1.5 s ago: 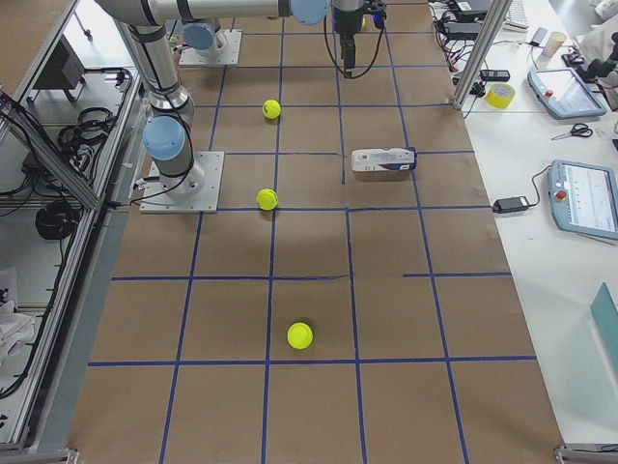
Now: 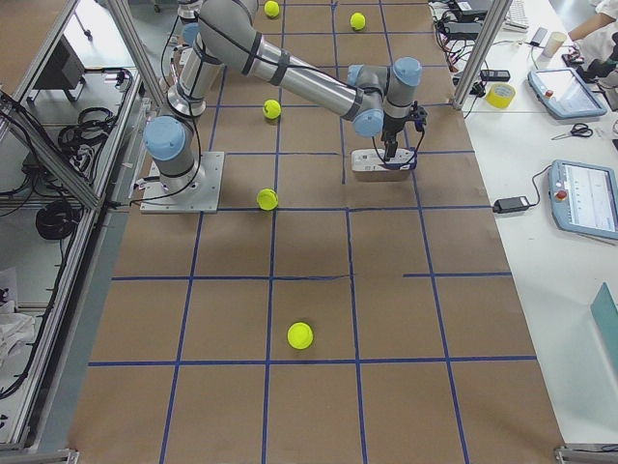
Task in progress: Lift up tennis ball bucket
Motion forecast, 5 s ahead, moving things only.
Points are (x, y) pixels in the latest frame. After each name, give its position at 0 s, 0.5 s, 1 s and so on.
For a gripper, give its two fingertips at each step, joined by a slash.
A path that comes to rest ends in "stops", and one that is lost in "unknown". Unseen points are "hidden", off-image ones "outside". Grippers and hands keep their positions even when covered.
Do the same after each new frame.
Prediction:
white tennis ball can: (383, 160) (383, 159) (383, 159) (383, 154) (383, 145) (382, 136) (377, 117) (371, 99) (365, 86) (358, 78) (354, 77)
left gripper: (389, 162)/(388, 149) (389, 165)/(388, 150) (389, 167)/(388, 152) (389, 163)/(388, 148) (390, 154)/(386, 138) (390, 144)/(385, 129) (386, 121)/(376, 110) (382, 99)/(368, 91) (376, 84)/(359, 79) (368, 74)/(350, 73) (363, 72)/(344, 72)

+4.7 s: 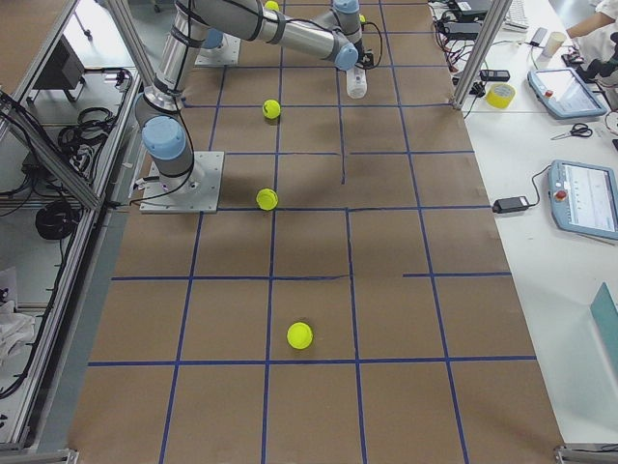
left gripper: (365, 71)/(347, 71) (361, 73)/(343, 73) (361, 75)/(341, 75) (361, 75)/(341, 75) (363, 71)/(341, 70) (370, 76)/(345, 70) (365, 77)/(346, 69) (357, 77)/(346, 68) (350, 77)/(346, 68) (343, 78)/(344, 69) (340, 80)/(342, 71)

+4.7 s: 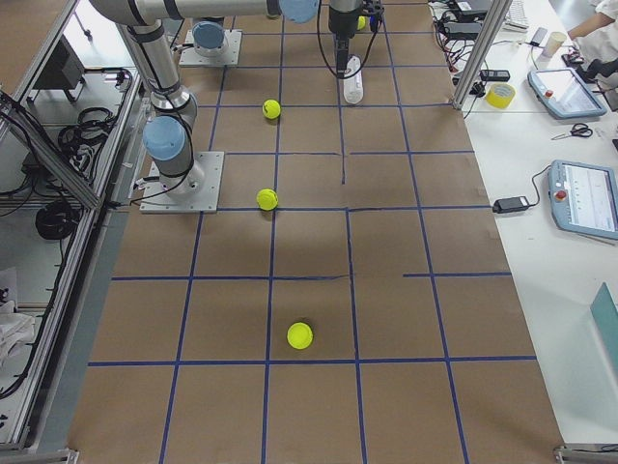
white tennis ball can: (352, 81) (352, 81) (352, 81) (352, 81) (354, 80) (356, 76) (363, 67) (365, 60) (368, 53) stops
right gripper: outside outside outside (361, 60)/(343, 60) (361, 60)/(345, 60) (363, 57)/(348, 57) (369, 46)/(355, 46) (373, 40)/(358, 40) (376, 34)/(361, 34) stops

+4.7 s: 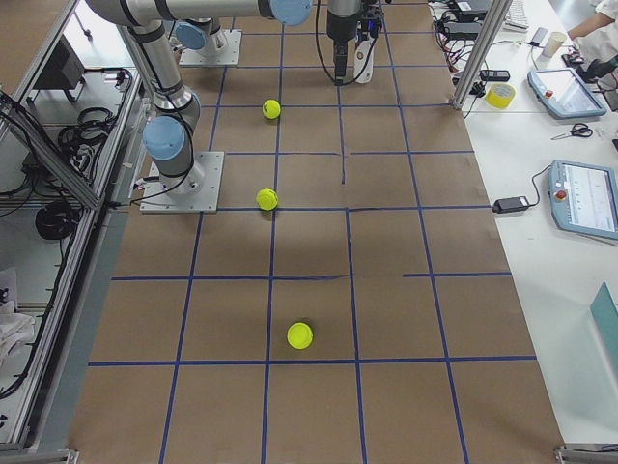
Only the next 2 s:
right gripper: (374, 37)/(357, 37) (375, 31)/(357, 31) (376, 25)/(357, 25) (377, 21)/(356, 21) outside

